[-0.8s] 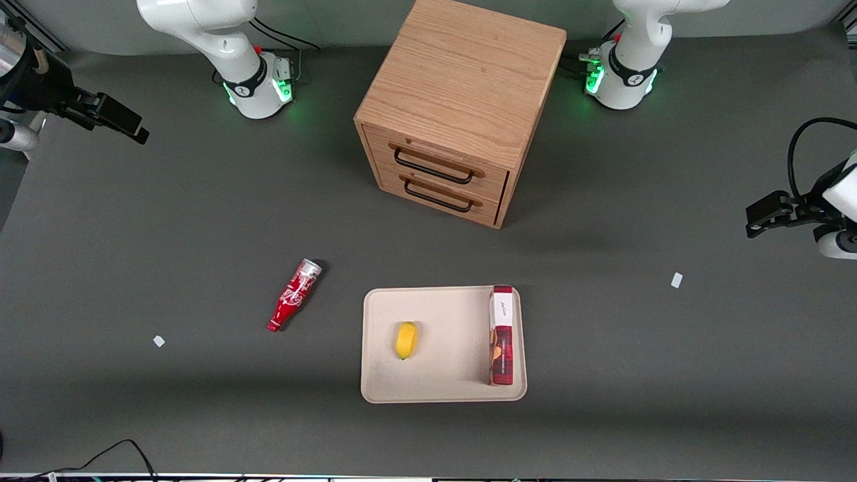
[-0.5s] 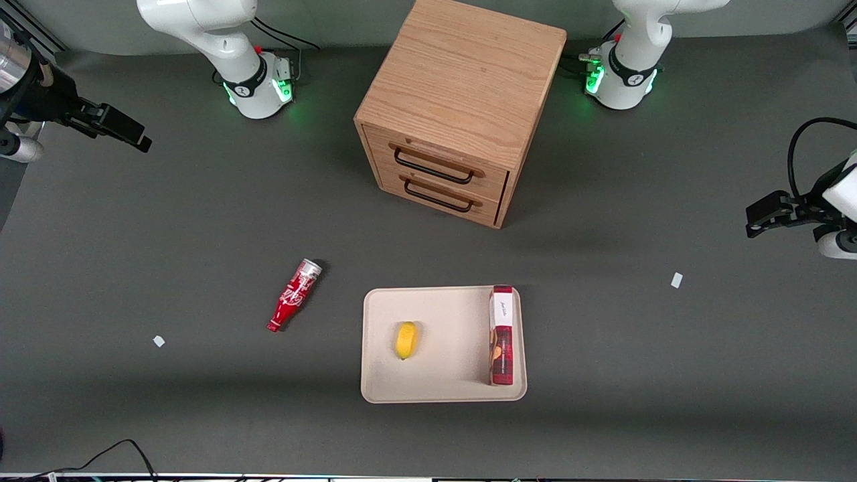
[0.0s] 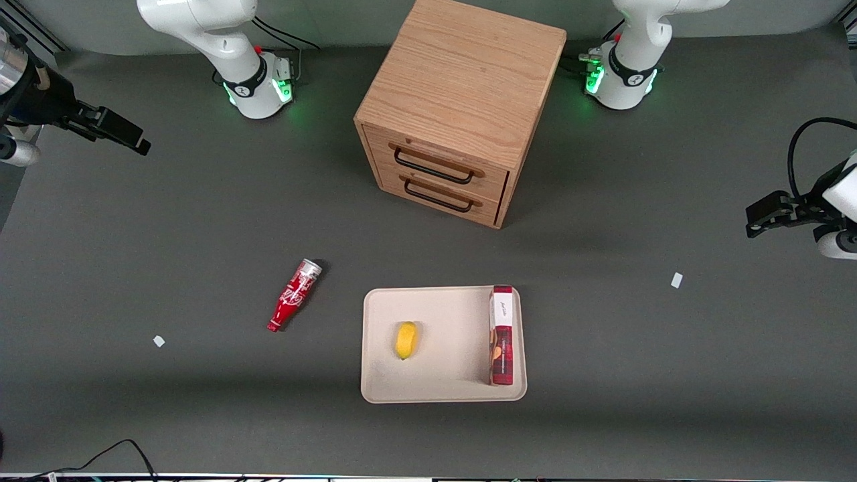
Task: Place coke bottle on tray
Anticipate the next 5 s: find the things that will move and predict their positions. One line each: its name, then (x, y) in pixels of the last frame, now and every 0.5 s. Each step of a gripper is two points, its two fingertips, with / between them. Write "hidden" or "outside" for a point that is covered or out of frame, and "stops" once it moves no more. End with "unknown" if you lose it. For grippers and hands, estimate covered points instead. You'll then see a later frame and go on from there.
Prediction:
red coke bottle: (296, 293) (296, 293) (296, 293) (296, 293) (295, 295) (274, 290) (255, 279) (317, 299) (368, 330) (377, 333) (385, 335)
gripper: (101, 138)/(148, 150) (206, 215)/(243, 240) (273, 275)/(299, 300) (286, 279)/(310, 303) (294, 283)/(309, 297) (284, 284)/(300, 296) (226, 255)/(252, 264) (321, 292)/(346, 296) (365, 322)/(385, 326) (367, 326)/(392, 330) (358, 328)/(392, 333)

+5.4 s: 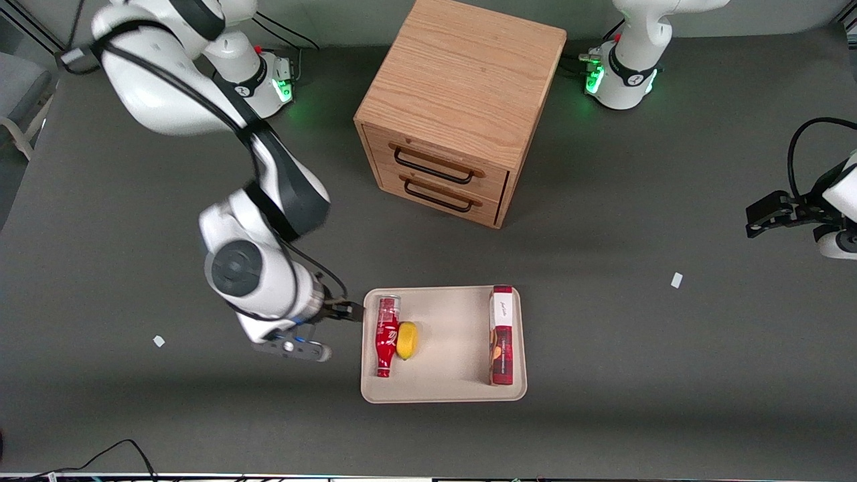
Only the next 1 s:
gripper: (315, 310)/(355, 317) (167, 221)/(219, 234) (102, 159)/(150, 172)

